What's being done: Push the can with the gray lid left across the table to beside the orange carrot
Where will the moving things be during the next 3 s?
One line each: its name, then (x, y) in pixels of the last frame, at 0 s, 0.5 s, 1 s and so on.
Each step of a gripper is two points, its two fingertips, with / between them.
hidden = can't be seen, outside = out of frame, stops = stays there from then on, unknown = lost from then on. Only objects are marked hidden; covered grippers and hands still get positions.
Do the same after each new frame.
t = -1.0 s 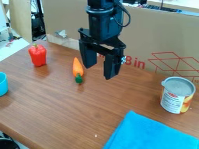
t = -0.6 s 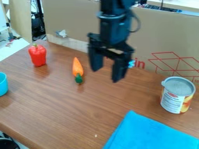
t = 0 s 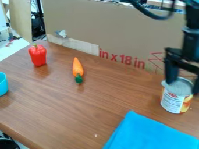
can with gray lid: (177, 95) (177, 95) (177, 95) (165, 91) (139, 84) (126, 80) (114, 76)
black robot gripper: (171, 82)/(196, 94) outside (198, 106)/(198, 119) (182, 106)/(198, 120) (152, 99)/(172, 112) (139, 90)/(158, 101) (126, 82)/(144, 90)

